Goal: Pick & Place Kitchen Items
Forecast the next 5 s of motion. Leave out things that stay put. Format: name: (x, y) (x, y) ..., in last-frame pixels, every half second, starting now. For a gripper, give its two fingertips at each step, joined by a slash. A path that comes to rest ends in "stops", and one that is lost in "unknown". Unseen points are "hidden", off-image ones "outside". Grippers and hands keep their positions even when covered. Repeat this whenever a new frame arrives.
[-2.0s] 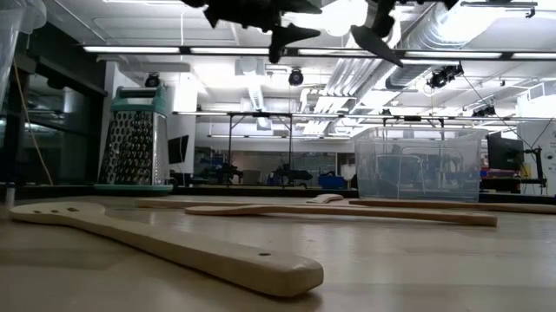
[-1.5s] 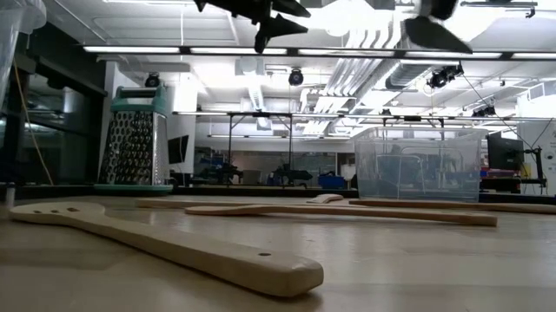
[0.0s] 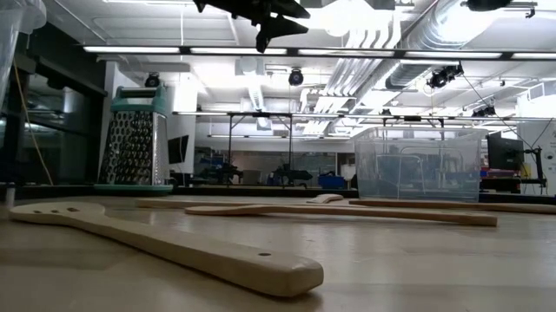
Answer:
robot's left gripper: (308, 28)/(311, 17) (307, 29)/(310, 18) (307, 30)/(310, 18) (307, 30)/(310, 18) (307, 30)/(310, 18) (307, 30)/(310, 18) (306, 32)/(308, 21) (292, 53)/(296, 42) (288, 59)/(292, 49) (276, 70)/(281, 59) (267, 77)/(272, 67)
robot's right gripper: outside outside outside outside outside outside outside (483, 10)/(498, 28) (485, 36)/(490, 46) (445, 30)/(445, 43) (418, 54)/(418, 65)

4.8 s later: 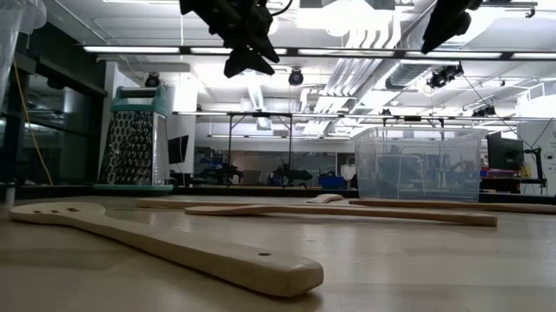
robot's left gripper: (273, 72)/(277, 62) (273, 84)/(280, 75) (297, 120)/(313, 104) (300, 148)/(320, 138) (313, 167)/(334, 167) (334, 180)/(335, 181) (335, 170)/(335, 170) (339, 174)/(339, 174) (332, 167)/(332, 167) (326, 168)/(326, 168) (329, 192)/(329, 192)
robot's right gripper: (426, 41)/(424, 53) (409, 69)/(415, 79) (420, 75)/(430, 81) (423, 77)/(433, 83) (423, 78)/(433, 83) (423, 78)/(433, 83) (418, 76)/(428, 82) (418, 76)/(428, 82) (417, 76)/(427, 82) stops

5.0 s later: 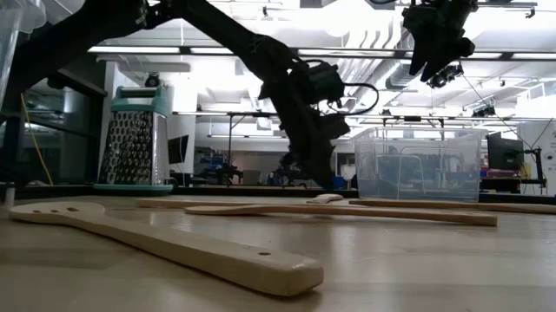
pale wooden spoon: (325, 199) (305, 199) (291, 198) (288, 198) (288, 198) (288, 198) (288, 198) (291, 198) (287, 191) (284, 153) (285, 92)
robot's left gripper: (329, 192)/(329, 192) (292, 209)/(292, 209) (271, 189)/(271, 189) (266, 178)/(280, 178) (248, 198)/(267, 198) (237, 215)/(249, 217) (238, 217)/(244, 218) (248, 205)/(254, 206) (244, 197)/(249, 197) (241, 153)/(247, 151) (263, 80)/(267, 74)
robot's right gripper: (413, 75)/(423, 81) (413, 74)/(423, 81) (413, 74)/(423, 81) (413, 75)/(423, 81) (413, 74)/(423, 81) (413, 75)/(423, 81) (413, 75)/(423, 81) (413, 75)/(423, 81) (413, 75)/(423, 81) (414, 75)/(423, 81) (405, 60)/(410, 73)

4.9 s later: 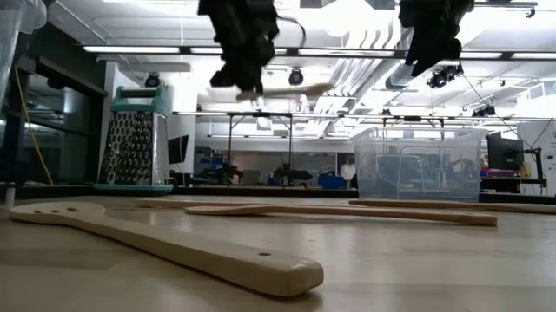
robot's left gripper: (255, 96)/(259, 91) (300, 10)/outside outside outside outside outside outside outside outside outside outside
robot's right gripper: (408, 65)/(414, 76) (376, 25)/(376, 43) outside outside outside outside outside outside/(349, 6) outside outside outside

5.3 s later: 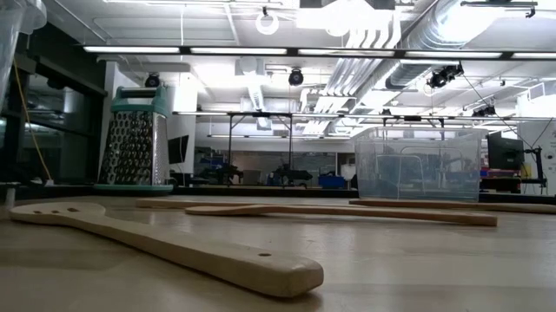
robot's left gripper: outside outside outside outside outside (134, 33)/(130, 14) (170, 89)/(161, 82) (172, 156)/(154, 152) (163, 185)/(145, 188) (165, 194)/(147, 197) (157, 207)/(139, 210)
robot's right gripper: outside outside outside outside outside outside outside outside/(380, 14) outside/(385, 21) (389, 1)/(388, 24) (391, 2)/(389, 24)

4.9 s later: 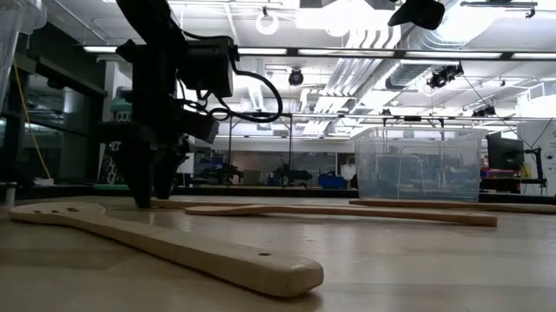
flat wooden spatula: (255, 205) (255, 205) (255, 205) (253, 204) (256, 191) (276, 163) (302, 105) (326, 29) hidden hidden hidden
robot's left gripper: (159, 206)/(140, 210) (150, 209)/(139, 210) (144, 209)/(138, 210) (140, 207)/(135, 207) (145, 196)/(141, 195) (178, 167)/(176, 167) (232, 121)/(233, 121) (272, 58)/(275, 56) (304, 14)/(307, 11) outside outside
robot's right gripper: (391, 2)/(389, 24) (391, 2)/(389, 24) (391, 2)/(389, 24) outside/(390, 22) outside/(397, 22) outside/(410, 9) outside/(420, 4) outside outside outside outside

